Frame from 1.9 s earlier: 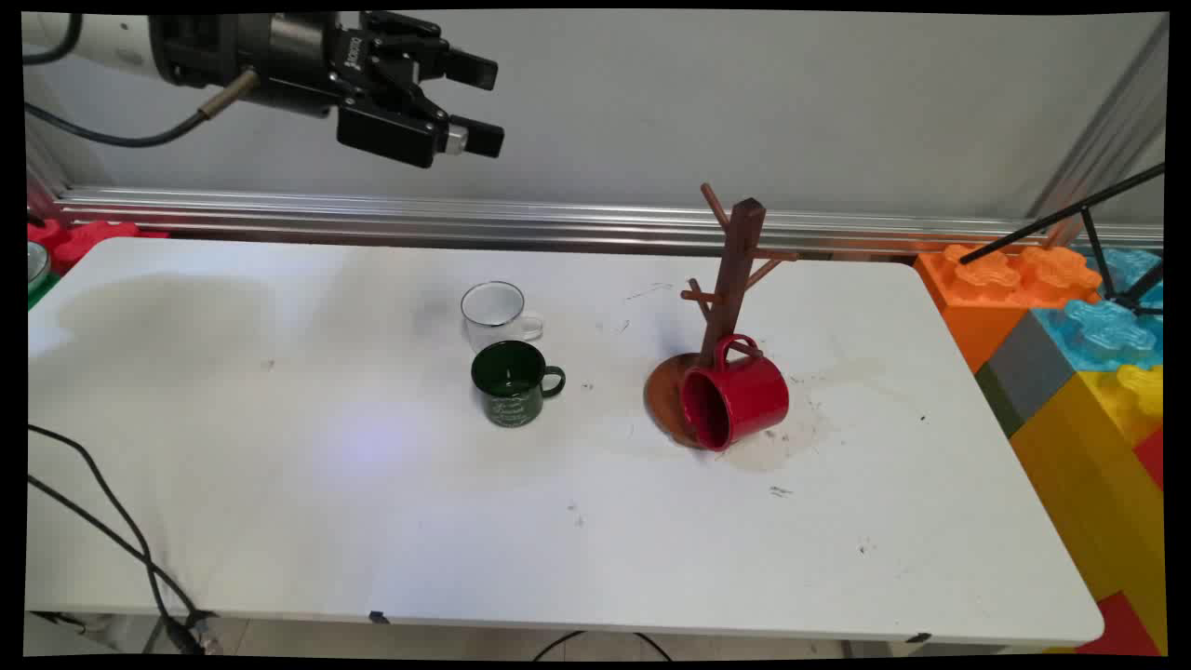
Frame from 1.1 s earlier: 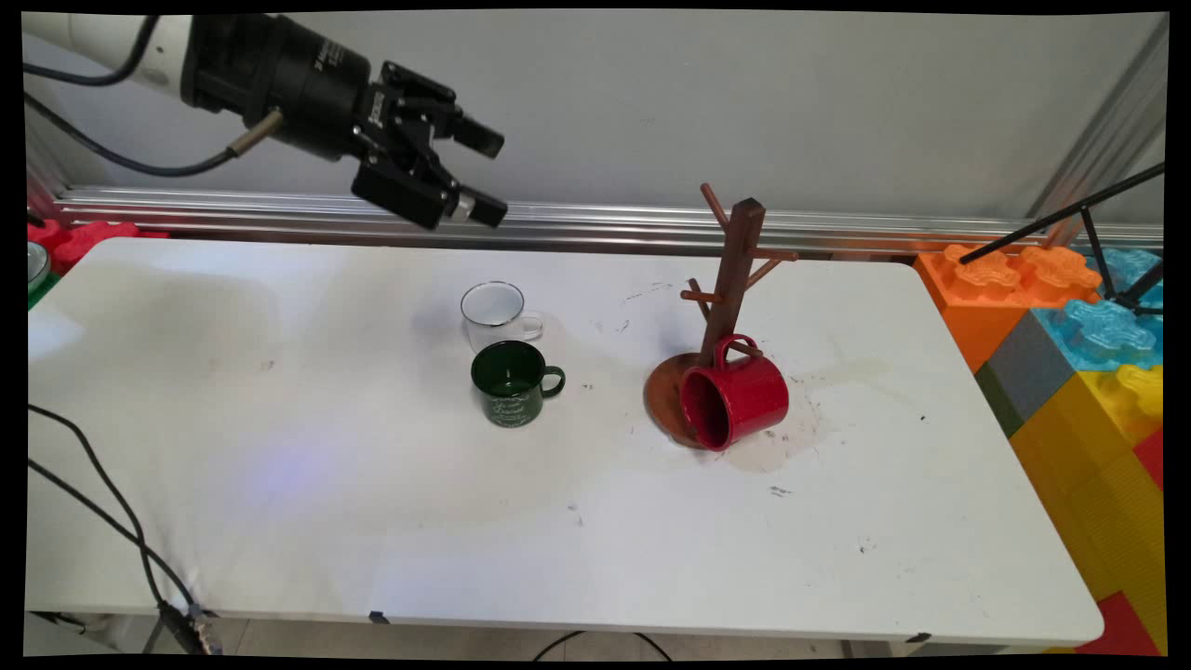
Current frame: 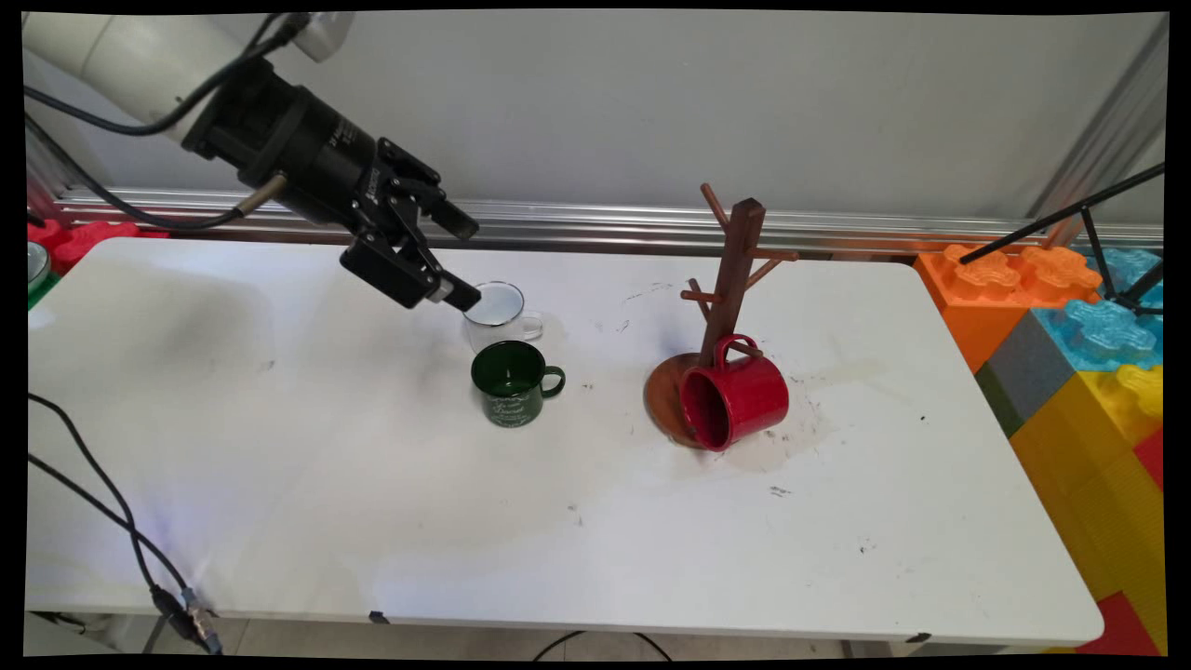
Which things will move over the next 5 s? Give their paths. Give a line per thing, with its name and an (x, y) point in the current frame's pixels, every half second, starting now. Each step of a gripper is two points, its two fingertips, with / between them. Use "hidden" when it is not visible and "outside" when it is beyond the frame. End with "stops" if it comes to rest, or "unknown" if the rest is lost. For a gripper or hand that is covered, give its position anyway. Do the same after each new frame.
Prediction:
black robot gripper: (473, 233)/(474, 301) (501, 264)/(511, 331) (566, 311)/(583, 373) (634, 359)/(657, 416) (659, 377)/(684, 434) (673, 387)/(700, 446) (680, 388)/(705, 453) (684, 387)/(707, 459) (689, 389)/(709, 462) (693, 391)/(711, 464) (695, 396)/(717, 466)

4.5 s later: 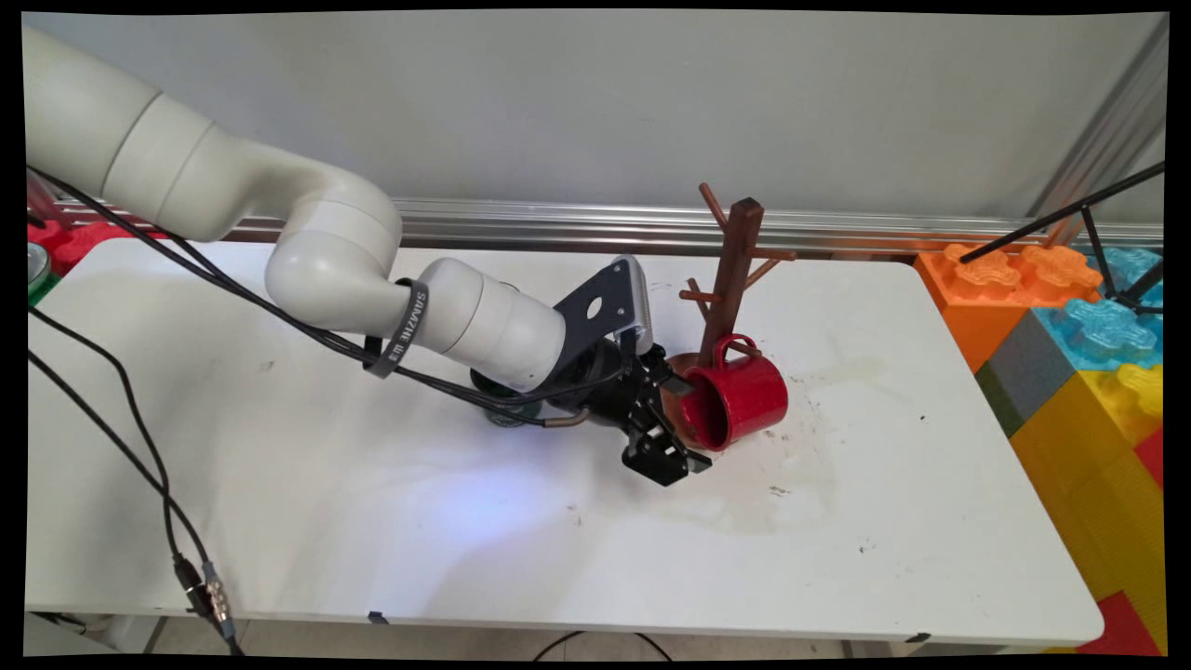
black robot gripper: (692, 391)/(711, 463) (695, 396)/(716, 466) (698, 401)/(722, 469) (702, 405)/(730, 472) (715, 407)/(746, 469) (730, 405)/(765, 463) (743, 405)/(780, 463) (752, 406)/(793, 467) (762, 408)/(800, 463) (768, 416)/(785, 440) (765, 416)/(773, 427)

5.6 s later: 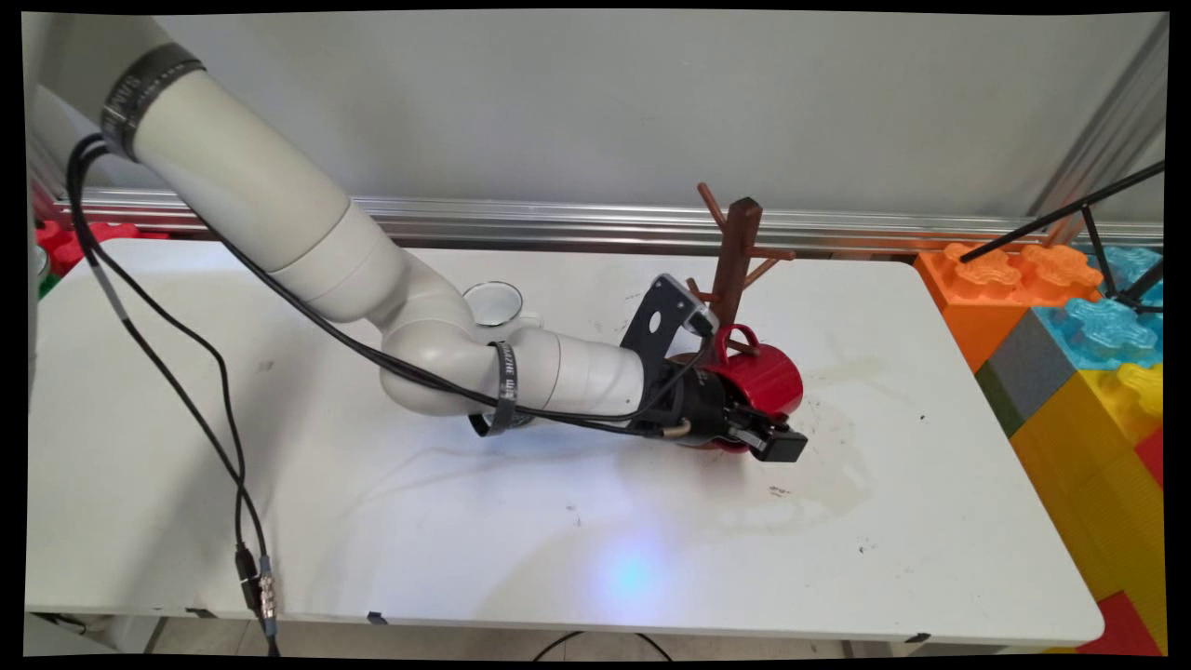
red mug: (750, 387) (751, 394) (758, 404) (756, 415) (740, 419) (715, 418) (680, 412) (636, 402) (590, 389) (551, 385) (514, 387)
black robot gripper: (769, 409)/(776, 421) (770, 417)/(777, 429) (776, 430)/(782, 441) (770, 441)/(775, 453) (752, 448)/(757, 459) (724, 450)/(730, 462) (687, 446)/(692, 457) (643, 437)/(645, 448) (594, 426)/(595, 437) (552, 424)/(552, 435) (511, 426)/(511, 437)

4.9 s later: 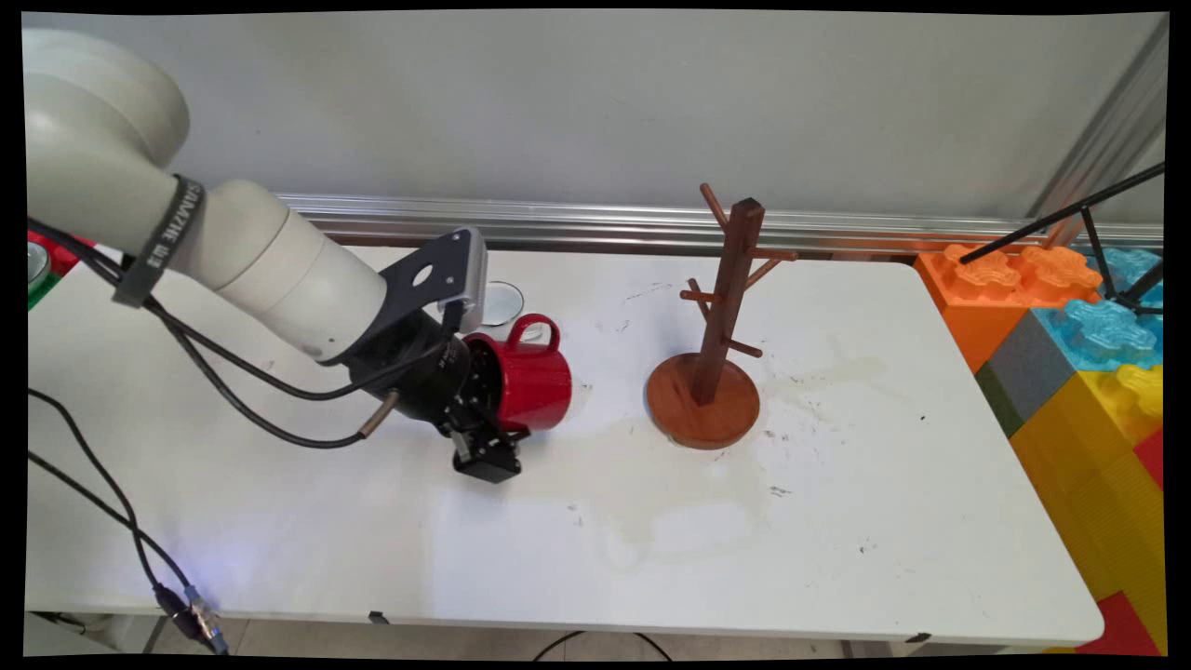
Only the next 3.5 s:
red mug: (517, 385) (488, 396) (464, 409) (454, 429) (460, 445) (471, 455) (480, 460) (486, 462)
black robot gripper: (515, 424)/(515, 435) (484, 435)/(483, 446) (459, 448)/(457, 459) (448, 467)/(446, 478) (453, 481)/(451, 492) (462, 489)/(460, 500) (471, 492)/(469, 503) (476, 493)/(474, 504)

